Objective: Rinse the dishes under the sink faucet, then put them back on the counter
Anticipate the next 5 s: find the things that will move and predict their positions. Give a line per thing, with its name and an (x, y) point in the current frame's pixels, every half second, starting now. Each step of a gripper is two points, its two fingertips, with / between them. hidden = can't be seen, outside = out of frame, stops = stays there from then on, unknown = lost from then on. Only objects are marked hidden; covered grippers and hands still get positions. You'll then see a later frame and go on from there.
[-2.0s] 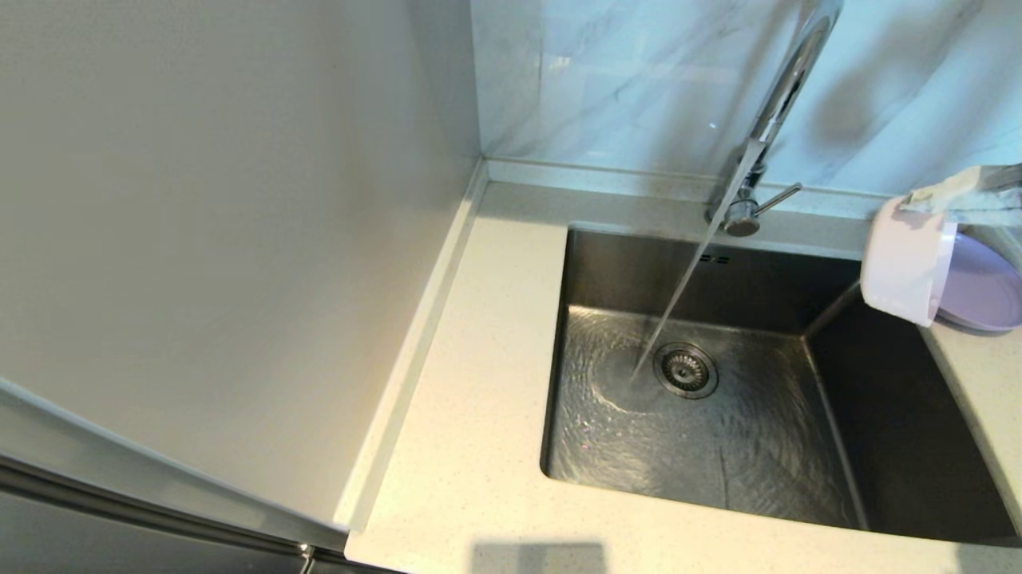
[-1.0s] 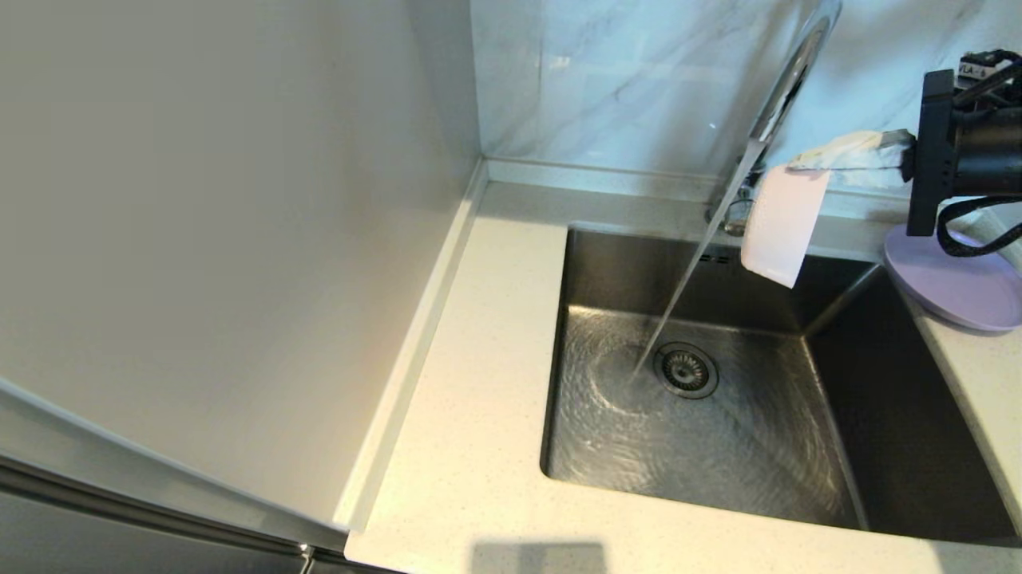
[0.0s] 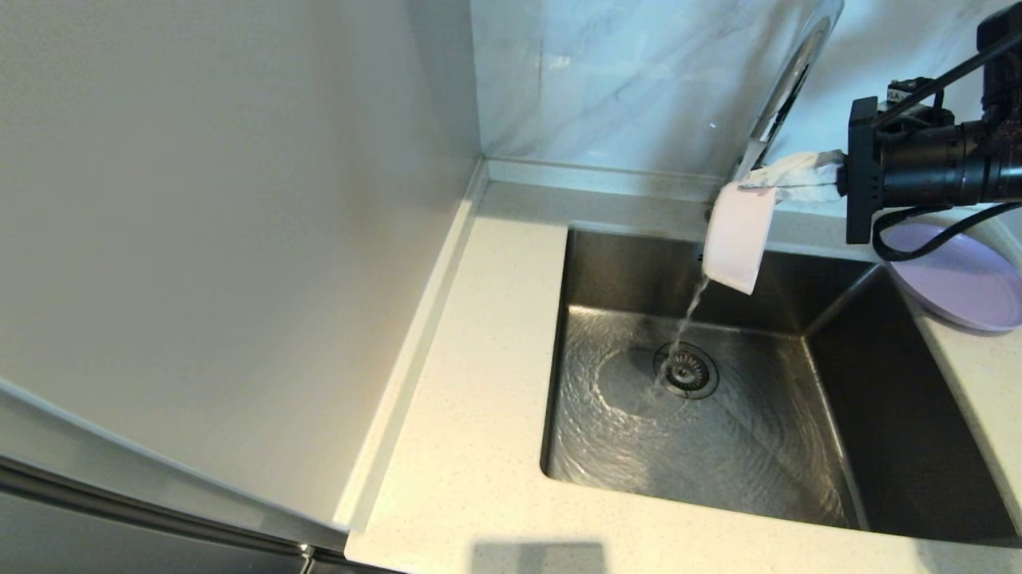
pink bowl: (739, 236) (751, 223) (765, 220) (770, 225) (827, 250) (870, 226) (913, 201) (940, 207) (960, 224) (971, 248) (983, 295)
robot's right gripper: (748, 166)/(748, 168) (763, 152)/(763, 154) (777, 152)/(777, 154) (767, 151)/(767, 153) (838, 194)/(839, 195) (914, 161)/(915, 161) (955, 55)/(955, 57) (995, 22)/(995, 24) (941, 163)/(942, 164) (941, 206)/(943, 206) (959, 291)/(961, 290)

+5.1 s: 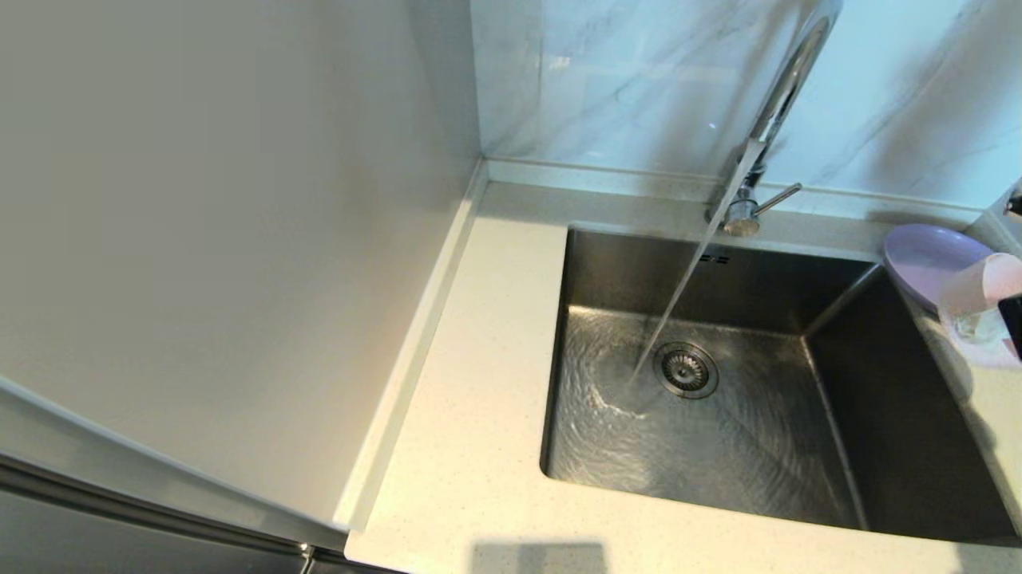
pink bowl: (987, 311) (1008, 330) (1015, 347) (1020, 362) (1011, 364) stops
robot's right gripper: (966, 308)/(968, 308) (985, 328)/(987, 328) (1011, 350)/(1013, 350) (1016, 355)/(1018, 355) (999, 358)/outside (993, 321)/outside (964, 261)/outside (981, 251)/(991, 247) (952, 254)/(954, 254) (900, 251)/(902, 251) (895, 244)/(897, 243)

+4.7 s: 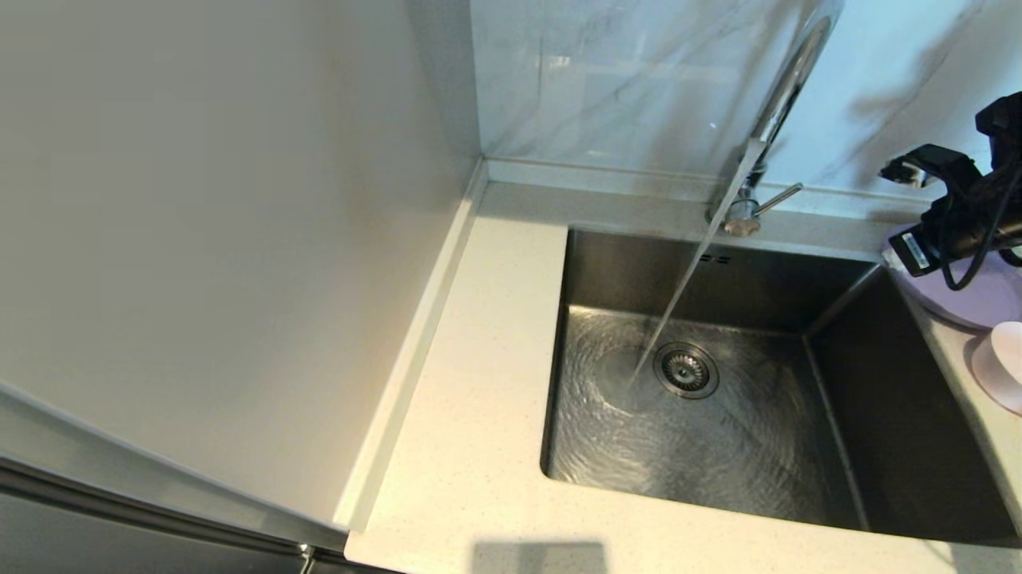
purple plate: (958, 279) (958, 279) (958, 279) (958, 279) (958, 279) (958, 279) (958, 278) (976, 263) (996, 246) (1010, 242) (986, 287)
robot's right gripper: (896, 242)/(897, 241) (892, 243)/(902, 239) (874, 254)/(919, 235) (871, 261)/(929, 237) (868, 258)/(930, 231) (874, 262)/(939, 234) (892, 254)/(926, 239) (917, 231)/(919, 230) (946, 206)/(949, 205) (989, 232)/(993, 230) (981, 302)/(983, 299)

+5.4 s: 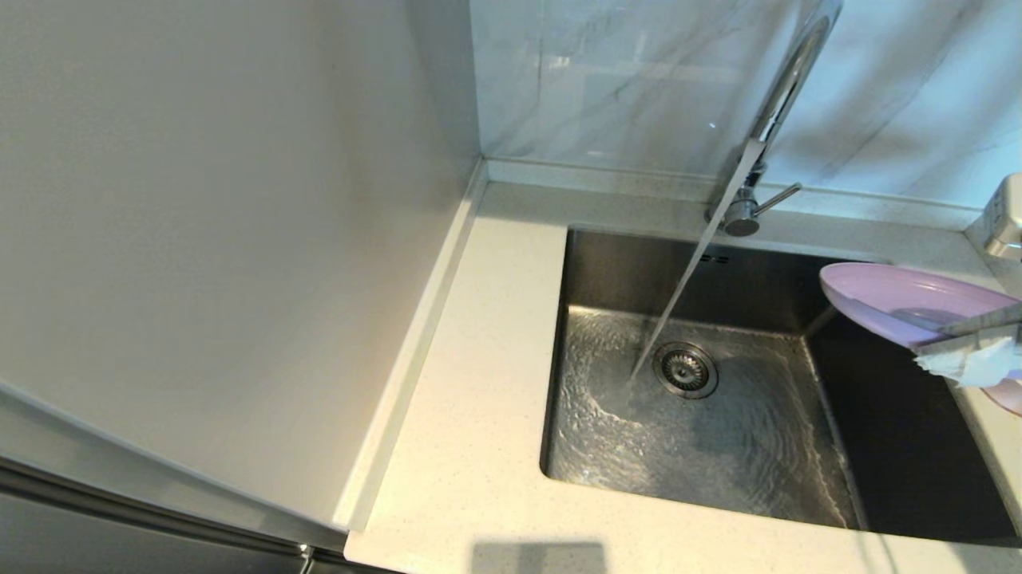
purple plate: (936, 320) (854, 308) (779, 296) (755, 290) (743, 281) (728, 272) (714, 261) (719, 265) (759, 276) (808, 326) (846, 338)
robot's right gripper: (923, 333)/(923, 330) (849, 352)/(849, 348) (750, 309)/(750, 305) (726, 312)/(727, 309) (703, 286)/(705, 283) (680, 275)/(682, 272) (659, 258)/(660, 255) (658, 254)/(660, 252) (696, 258)/(698, 256) (760, 324)/(762, 321) (791, 288)/(794, 286)

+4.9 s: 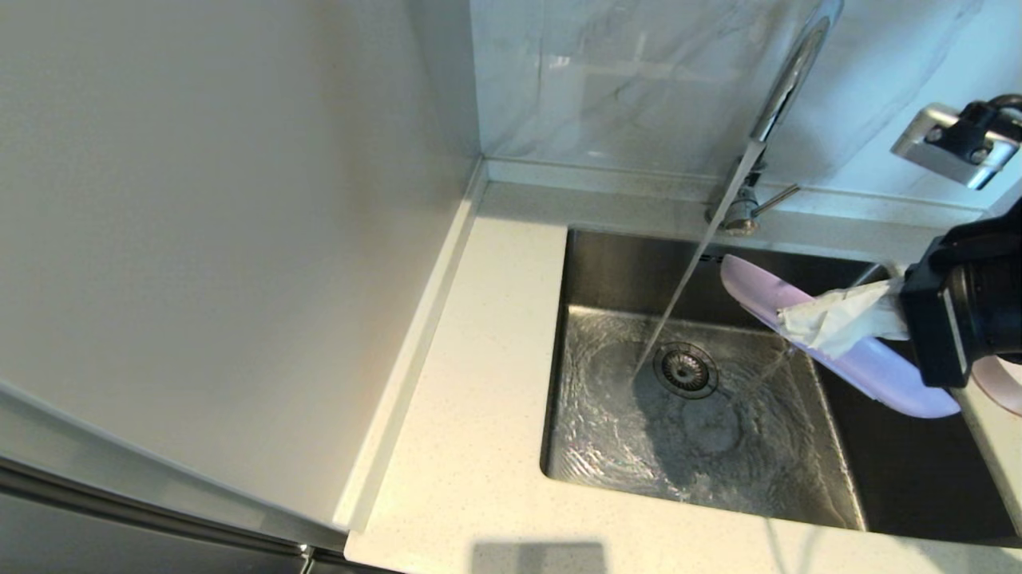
purple plate: (840, 338) (880, 337) (838, 297) (820, 283) (801, 269) (781, 256) (759, 249) (742, 248) (725, 244) (705, 242) (723, 240)
robot's right gripper: (784, 294)/(786, 293) (835, 239)/(838, 240) (816, 169)/(817, 172) (844, 140)/(844, 144) (812, 135)/(811, 139) (791, 140)/(791, 144) (768, 139)/(768, 142) (753, 142)/(753, 145) (735, 141)/(735, 145) (712, 141)/(711, 144) (735, 142)/(734, 145)

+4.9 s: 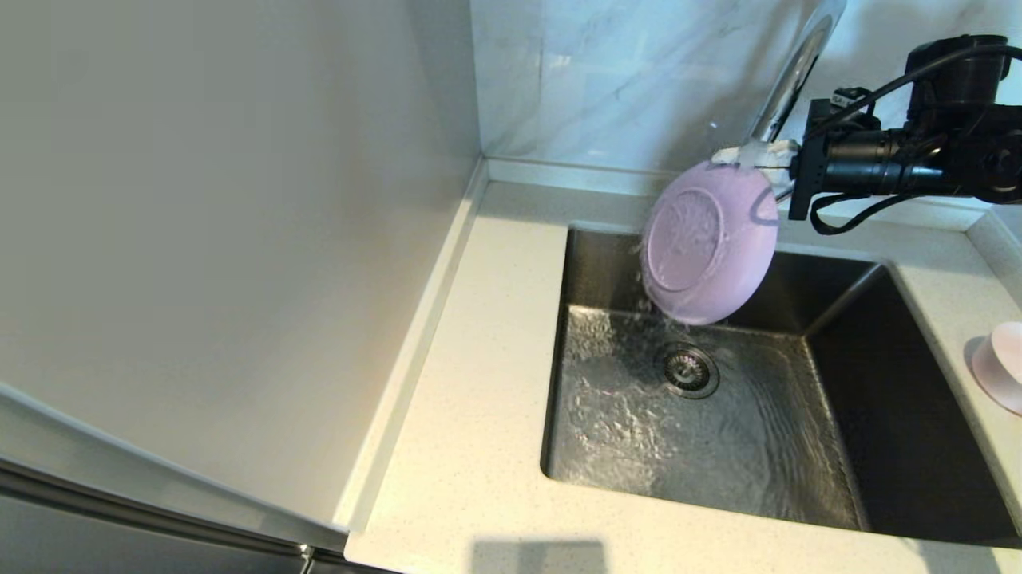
purple plate: (709, 242) (761, 233) (840, 219) (923, 180) (965, 175) (1006, 171) (1014, 123) (1018, 72) (1007, 199) (984, 309) (1011, 215)
robot's right gripper: (722, 142)/(722, 145) (777, 136)/(776, 139) (856, 116)/(856, 120) (954, 52)/(953, 56) outside/(1020, 52) (1001, 169)/(1004, 167) (942, 370)/(944, 368) (998, 189)/(1000, 187) (988, 232)/(990, 230) (974, 269)/(977, 268) (985, 197)/(988, 196)

